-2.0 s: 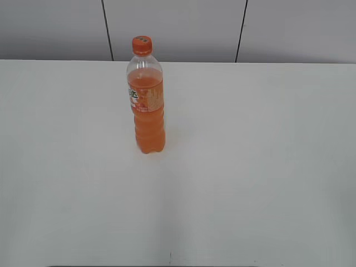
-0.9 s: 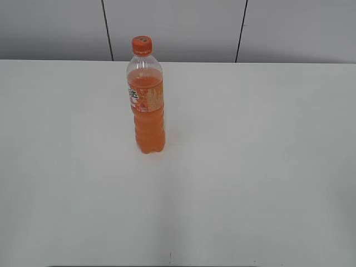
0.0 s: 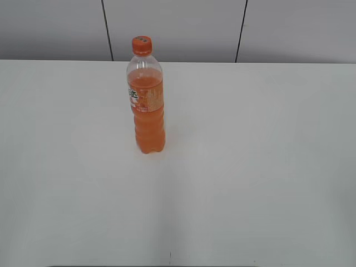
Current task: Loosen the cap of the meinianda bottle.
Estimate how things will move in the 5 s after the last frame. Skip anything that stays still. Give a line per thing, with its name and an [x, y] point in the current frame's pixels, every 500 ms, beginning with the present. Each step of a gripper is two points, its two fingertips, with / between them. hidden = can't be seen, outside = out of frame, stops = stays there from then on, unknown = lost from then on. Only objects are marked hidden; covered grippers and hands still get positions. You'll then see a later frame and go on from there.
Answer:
robot's left gripper: outside outside outside outside outside outside/[10, 56] [58, 85]/[74, 97] [84, 99]/[97, 115] [121, 104]/[133, 121] [145, 102]/[157, 118] [148, 103]/[159, 116]

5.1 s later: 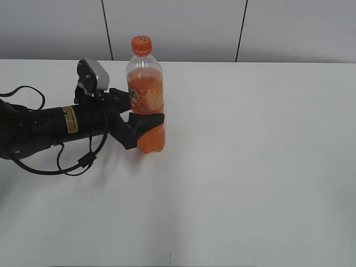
orange soda bottle: [147, 101] [150, 104] [153, 110] [156, 115] stops
orange bottle cap: [142, 45] [145, 48] [149, 54] [152, 58] stops
robot's left gripper: [149, 102]/[159, 115] [151, 106]/[160, 118] [157, 113]/[164, 128] [159, 118]/[165, 133] stops
robot's right gripper: outside outside outside outside outside outside outside outside [294, 12]/[319, 12] [191, 19]/[215, 16] [136, 38]/[161, 34]

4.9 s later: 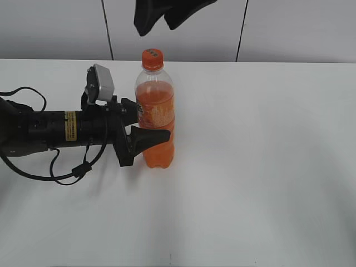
robot's right gripper: [142, 33]/[166, 29] [139, 52]/[162, 46] [138, 64]/[160, 58] [138, 69]/[159, 64] [139, 68]/[160, 63] [147, 67]/[161, 61] [153, 69]/[156, 56] [157, 69]/[153, 55] [158, 70]/[154, 41] [137, 44]/[168, 32] [136, 51]/[170, 48]

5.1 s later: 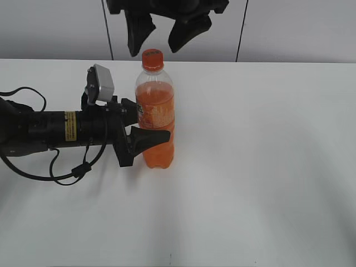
robot's right gripper: [135, 54]/[168, 51] [137, 66]/[163, 64] [143, 67]/[158, 63] [151, 73]/[151, 59] [154, 73]/[148, 58] [155, 65]/[148, 36] [138, 29]/[169, 21] [135, 40]/[170, 39] [135, 61]/[168, 59] [143, 63]/[160, 62] [146, 68]/[155, 58]

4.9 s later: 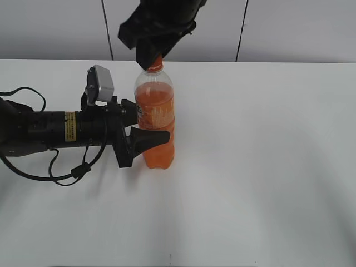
robot's right gripper: [145, 67]/[156, 59] [157, 70]/[154, 56] [160, 71]/[157, 47] [154, 44]/[159, 12] [135, 24]/[175, 25] [130, 55]/[168, 55] [139, 64]/[160, 64] [143, 68]/[156, 60] [155, 72]/[152, 57] [157, 70]/[152, 56] [158, 70]/[154, 55]

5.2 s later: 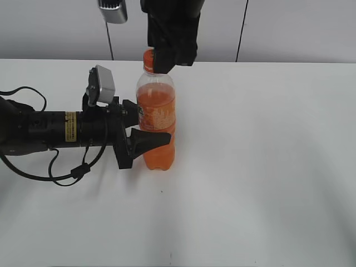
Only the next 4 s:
robot's right gripper: [159, 71]/[154, 50] [158, 54]/[157, 25] [138, 32]/[172, 27] [135, 53]/[169, 50] [136, 63]/[168, 60] [142, 64]/[159, 62] [148, 67]/[157, 56] [156, 65]/[155, 51] [148, 52]/[149, 38]

